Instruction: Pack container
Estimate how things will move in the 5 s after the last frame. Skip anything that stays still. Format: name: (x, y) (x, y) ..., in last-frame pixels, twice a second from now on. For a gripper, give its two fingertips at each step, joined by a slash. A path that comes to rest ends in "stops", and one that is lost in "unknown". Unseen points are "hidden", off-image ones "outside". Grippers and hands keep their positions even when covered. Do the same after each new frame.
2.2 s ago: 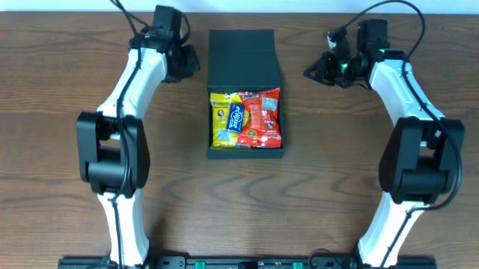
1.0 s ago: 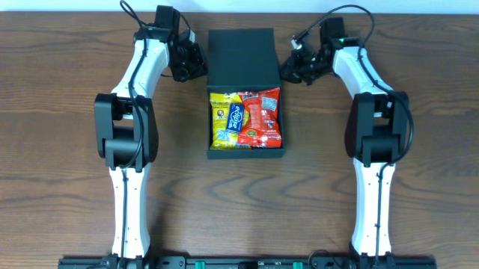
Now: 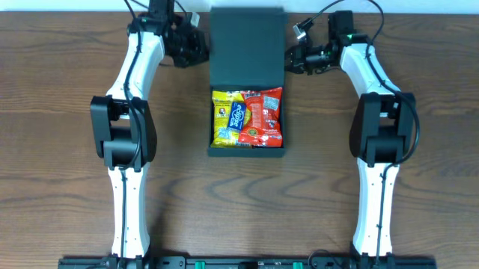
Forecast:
dark green box lid: (248, 46) (248, 48) (249, 49) (250, 51) (249, 75) (248, 100) (247, 120) stops
robot's left gripper: (214, 53)/(214, 53) (216, 28)/(217, 28) (213, 35)/(214, 35) (202, 40)/(203, 40) (201, 44)/(201, 44) (196, 41)/(197, 42) (165, 41)/(166, 42) (151, 115)/(152, 116) (134, 164)/(176, 185) (133, 187)/(175, 205) (103, 167)/(151, 174)
robot's right gripper: (273, 63)/(273, 63) (276, 42)/(276, 42) (281, 42)/(281, 42) (285, 55)/(285, 55) (289, 65)/(289, 65) (291, 53)/(291, 53) (351, 38)/(351, 38) (358, 122)/(358, 122) (331, 190)/(368, 175) stops

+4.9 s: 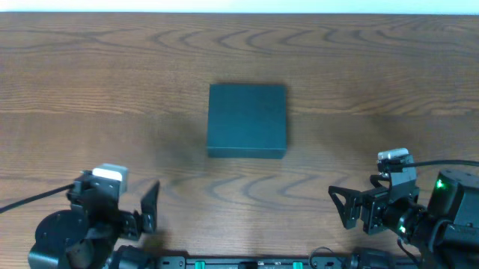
robot's left gripper: (112, 172)/(159, 184) (96, 175)/(137, 167) (95, 177)/(131, 163) stops
robot's right gripper: (331, 189)/(369, 178) (331, 189)/(369, 178) (331, 189)/(369, 178) (331, 189)/(369, 178) (331, 189)/(369, 178) (329, 193)/(368, 178) (319, 190)/(357, 167) (311, 199)/(344, 179) stops

